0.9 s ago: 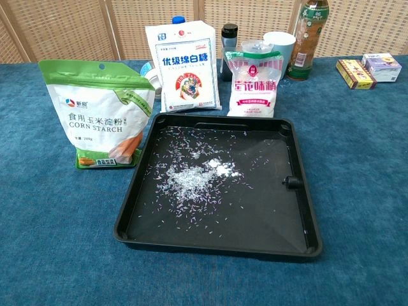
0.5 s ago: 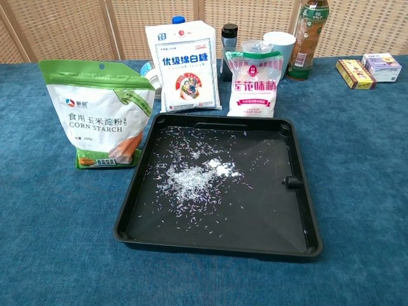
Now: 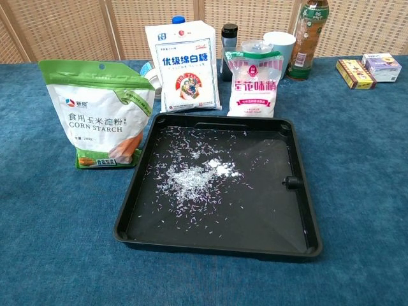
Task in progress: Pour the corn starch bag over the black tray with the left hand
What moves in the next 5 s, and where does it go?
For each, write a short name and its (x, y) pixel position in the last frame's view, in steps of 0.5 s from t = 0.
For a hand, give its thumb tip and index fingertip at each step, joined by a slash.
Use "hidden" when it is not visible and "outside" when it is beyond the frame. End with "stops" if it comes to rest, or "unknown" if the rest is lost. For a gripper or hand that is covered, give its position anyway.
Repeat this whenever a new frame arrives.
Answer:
green and white corn starch bag: (100, 112) (100, 112) (99, 112) (87, 106) (100, 91) (130, 85) (134, 92) (133, 86) (144, 83) (140, 79) (111, 79)
left robot hand: outside (82, 168)/(86, 103) (106, 158)/(102, 126) (89, 146)/(84, 120) (92, 125)/(90, 98) (102, 85)/(115, 63) (107, 73)/(131, 64) (104, 66)/(124, 57) (110, 75)/(128, 61) (107, 90)/(115, 65) (84, 114)/(86, 84)

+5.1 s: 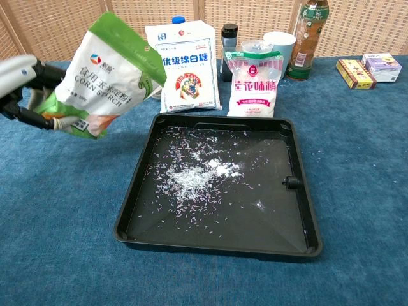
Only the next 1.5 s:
green and white corn starch bag: (104, 80) (113, 119) (128, 160) (131, 168)
left robot hand: (79, 119)/(80, 88) (90, 158)/(91, 113) (68, 139)/(73, 70) outside

